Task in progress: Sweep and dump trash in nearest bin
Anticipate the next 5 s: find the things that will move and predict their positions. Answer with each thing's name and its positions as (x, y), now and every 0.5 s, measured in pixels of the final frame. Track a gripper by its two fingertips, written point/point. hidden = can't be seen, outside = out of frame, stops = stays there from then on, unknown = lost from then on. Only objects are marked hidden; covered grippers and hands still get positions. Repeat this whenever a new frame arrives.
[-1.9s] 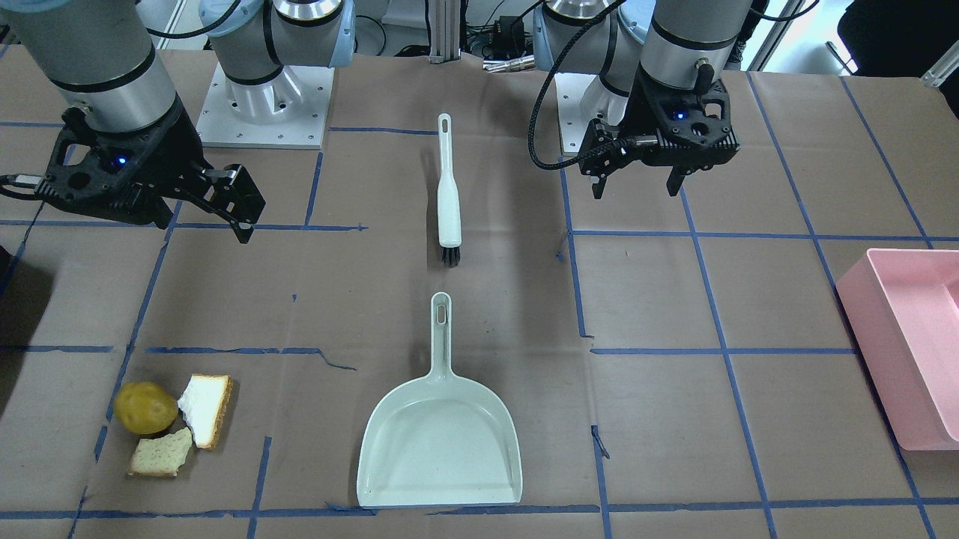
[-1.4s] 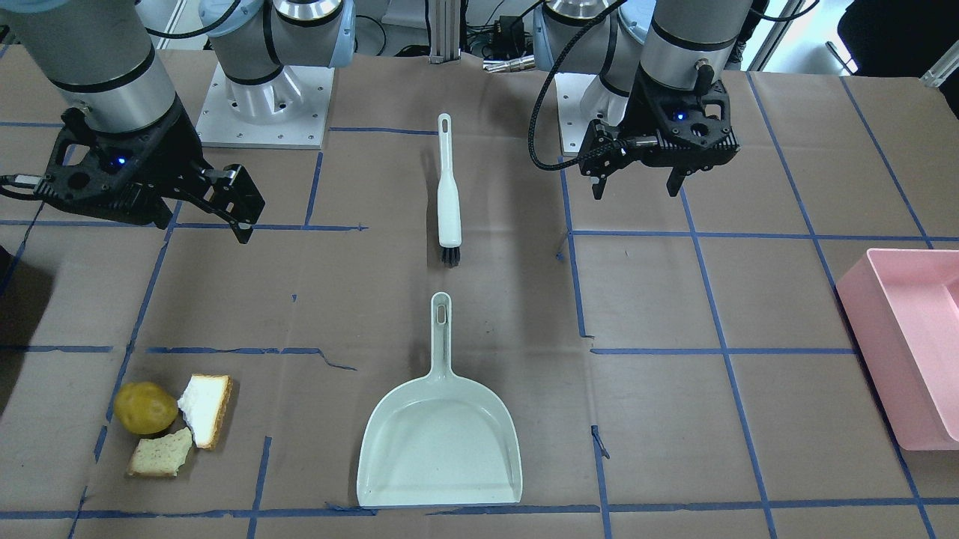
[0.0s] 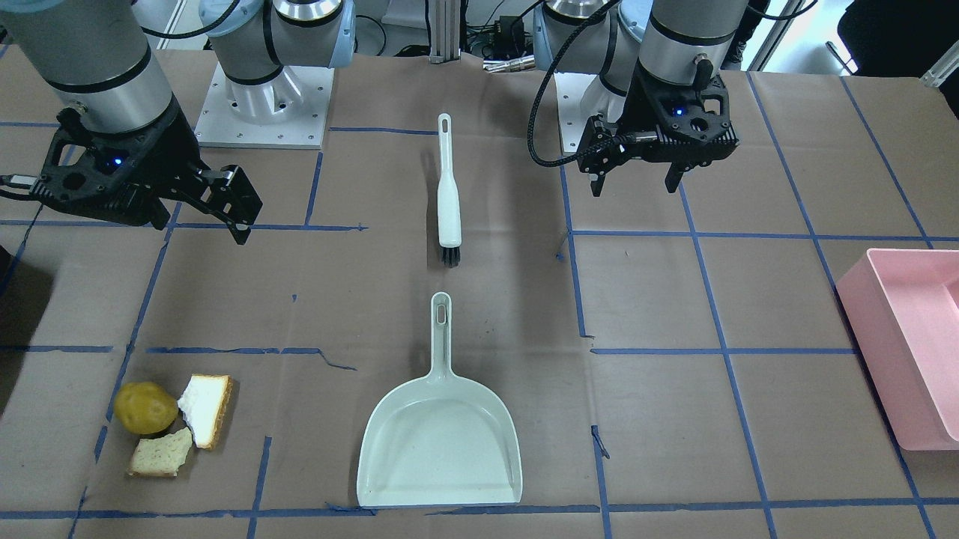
robot's left gripper: (666, 190)/(598, 194) (638, 176)/(571, 179) (592, 151)/(528, 156) (550, 138)/(493, 144) (494, 144)/(441, 145) (482, 142)/(434, 145) (457, 149)/(411, 147) (464, 147)/(420, 146) (462, 149)/(423, 147) (454, 150)/(430, 150) (446, 148)/(432, 148)

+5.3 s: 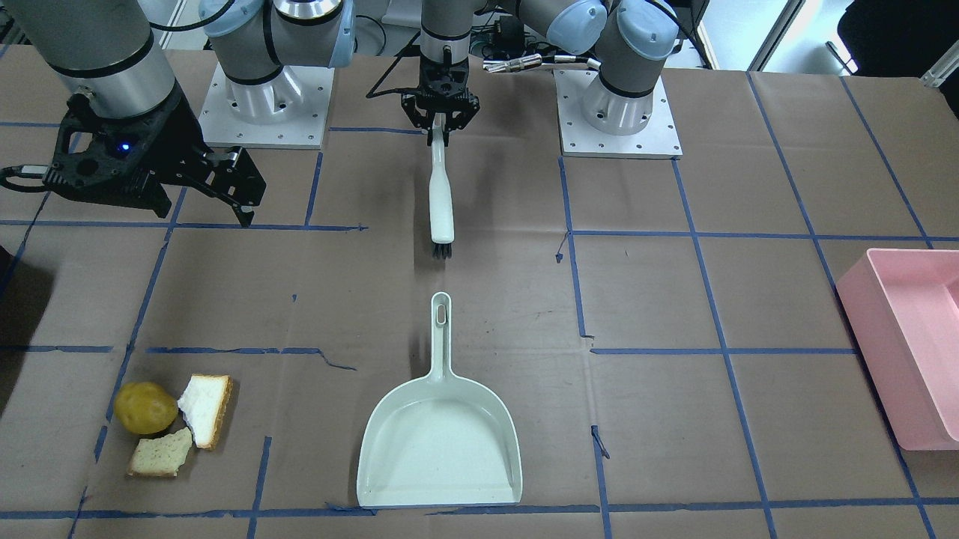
white hand brush with black bristles: (441, 189) (488, 208) (536, 228) (580, 246) (616, 261) (652, 275) (678, 286) stops
robot's left gripper: (444, 145)/(431, 145) (476, 149)/(462, 149) (532, 169)/(517, 169) (604, 185)/(587, 186) (660, 205)/(642, 205) stops
robot's right gripper: (247, 222)/(171, 212) (247, 221)/(171, 213) (247, 220)/(170, 212) (250, 223)/(173, 215) (260, 244)/(184, 237) (321, 280)/(244, 278) (395, 309)/(322, 311) (454, 326)/(388, 328) (474, 327)/(414, 329) (471, 338)/(414, 340) (468, 341)/(412, 341)

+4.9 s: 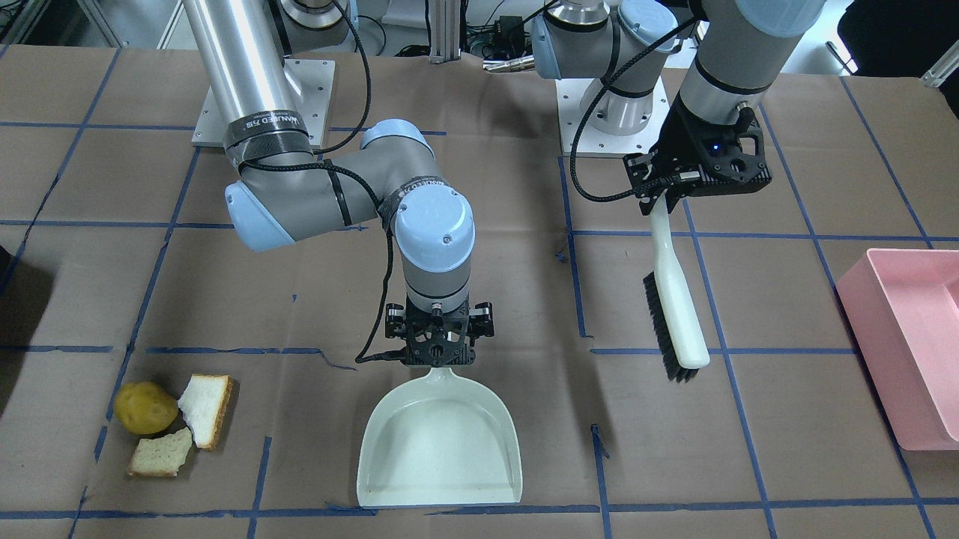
white hand brush with black bristles: (674, 289) (674, 289) (673, 289) (673, 289) (673, 289) (671, 289) (670, 289) (663, 290) (640, 290) (590, 289) (520, 303)
pale green dustpan: (441, 424) (441, 424) (441, 424) (439, 423) (438, 422) (428, 422) (418, 422) (377, 426) (319, 424) (233, 411) (152, 399)
robot's left gripper: (663, 210)/(645, 211) (662, 210)/(644, 211) (662, 210)/(644, 211) (661, 210)/(644, 211) (661, 210)/(643, 211) (661, 210)/(643, 211) (659, 210)/(642, 211) (655, 210)/(637, 211) (643, 213)/(625, 213) (587, 214)/(569, 212) (491, 239)/(473, 234)
robot's right gripper: (469, 341)/(412, 341) (468, 341)/(411, 340) (467, 343)/(412, 342) (462, 346)/(416, 345) (450, 348)/(428, 347) (446, 347)/(426, 347) (440, 337)/(418, 336) (403, 331)/(379, 331) (310, 314)/(284, 318) (183, 295)/(155, 306) (36, 284)/(9, 301)

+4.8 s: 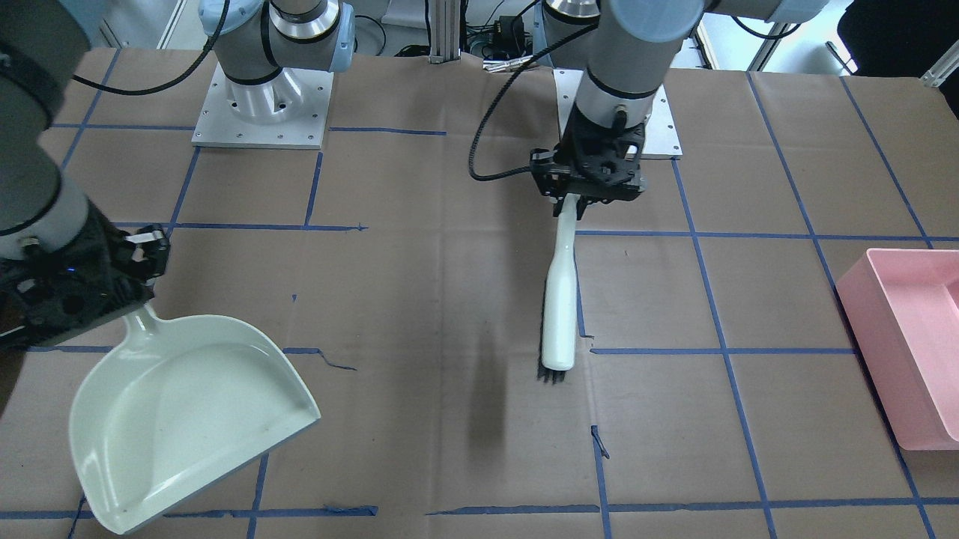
white hand brush with black bristles: (560, 289) (465, 322) (371, 356) (296, 384) (254, 394) (230, 389) (225, 385) (221, 380) (201, 376) (153, 371) (105, 362)
pale green dustpan: (183, 404) (112, 392) (40, 380) (10, 379) (14, 390) (19, 402) (29, 408) (40, 414) (48, 417) (53, 416) (57, 415)
yellow potato: hidden hidden (145, 407) (145, 407) (145, 407) (145, 407) (143, 407) (141, 407) (125, 409) (85, 414) (35, 413)
larger white bread slice: hidden hidden (205, 409) (205, 409) (205, 409) (205, 409) (202, 406) (198, 403) (181, 397) (134, 386) (108, 379)
smaller bread piece: hidden hidden (162, 454) (162, 454) (162, 454) (162, 454) (160, 454) (158, 454) (147, 456) (116, 462) (100, 464)
robot's left gripper: (530, 226)/(512, 222) (438, 252)/(420, 247) (368, 274)/(350, 270) (333, 306)/(314, 304) (279, 323)/(262, 320) (265, 323)/(249, 321) (270, 321)/(254, 318) (260, 317)/(244, 315) (238, 307)/(221, 304) (197, 303)/(180, 299) (150, 287)/(132, 282)
robot's right gripper: (95, 287)/(67, 302) outside outside outside outside outside outside outside outside outside outside

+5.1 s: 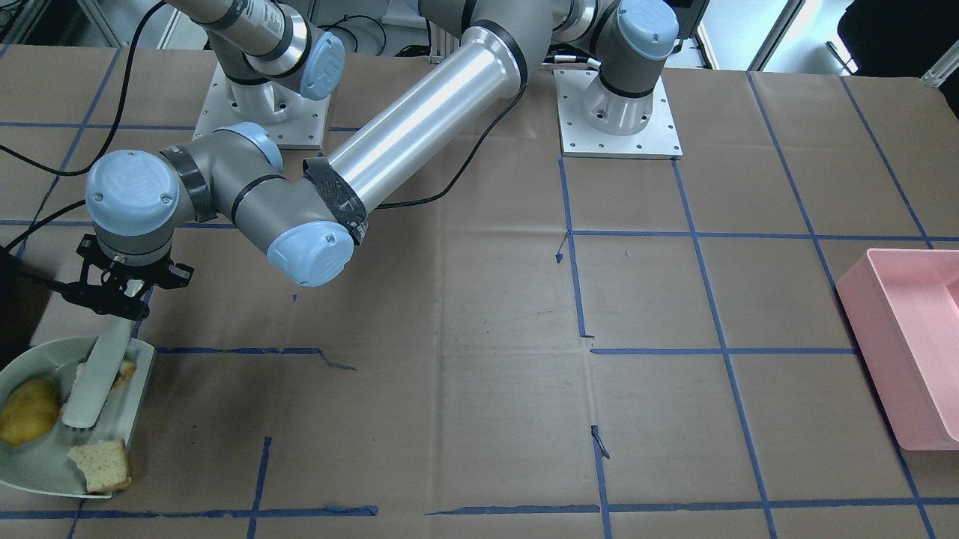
white hand brush with black bristles: (99, 361) (120, 370) (140, 379) (148, 387) (146, 393) (143, 400) (150, 395) (166, 382) (181, 368) (260, 323) (325, 290)
pale green dustpan: (57, 415) (59, 414) (62, 414) (63, 414) (63, 414) (63, 414) (64, 415) (66, 415) (69, 415) (72, 416) (71, 398)
yellow potato: (27, 412) (35, 412) (43, 412) (47, 411) (48, 411) (49, 410) (49, 406) (48, 399) (47, 391) (48, 390) (43, 372)
smaller bread piece: (100, 464) (105, 464) (109, 463) (109, 462) (105, 460) (101, 458) (93, 453) (80, 447) (68, 441) (67, 441) (63, 424)
robot's left gripper: (146, 285)/(127, 280) (128, 273)/(109, 267) (168, 292)/(149, 288) (201, 320)/(183, 318) (207, 329)/(189, 327) (190, 339)/(171, 337) (157, 315)/(138, 311) (145, 301)/(125, 297) (200, 295)/(182, 292) (273, 251)/(255, 249) (359, 205)/(342, 204)

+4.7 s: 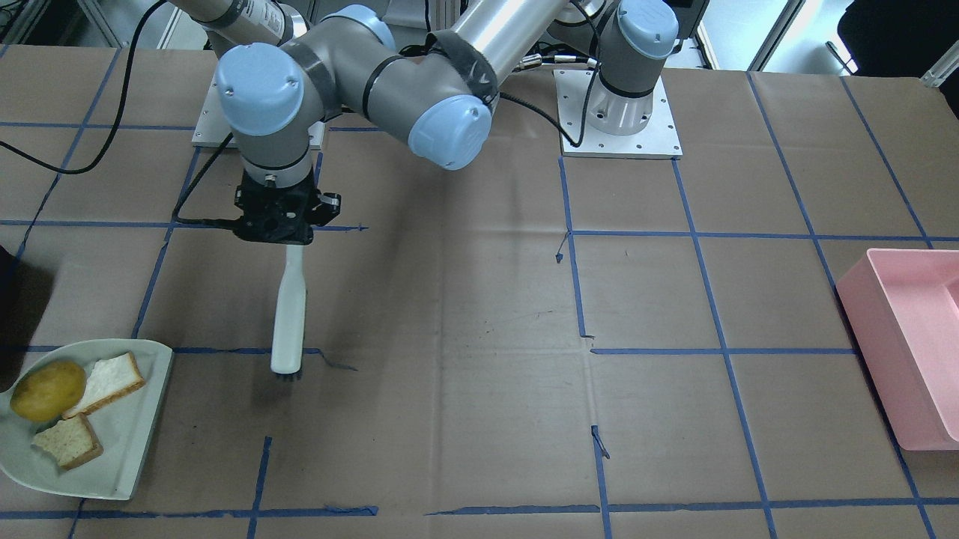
white hand brush with black bristles: (289, 307) (341, 283) (392, 259) (443, 235) (448, 221) (452, 208) (450, 202) stops
pale green dustpan: (73, 416) (70, 390) (66, 364) (63, 339) (40, 317) (17, 296) (7, 266) (3, 247) hidden hidden hidden
yellow potato: (48, 391) (41, 363) (35, 336) (29, 309) hidden hidden hidden hidden hidden hidden hidden
larger white bread slice: (106, 383) (102, 357) (97, 332) (93, 306) (66, 285) (38, 265) hidden hidden hidden hidden hidden
smaller bread piece: (67, 442) (61, 417) (55, 392) (50, 367) (28, 344) (6, 322) hidden hidden hidden hidden hidden
robot's left gripper: (302, 235)/(285, 233) (381, 193)/(365, 192) (434, 184)/(420, 184) (448, 184)/(434, 184) (454, 171)/(440, 170) (457, 155)/(444, 155) stops

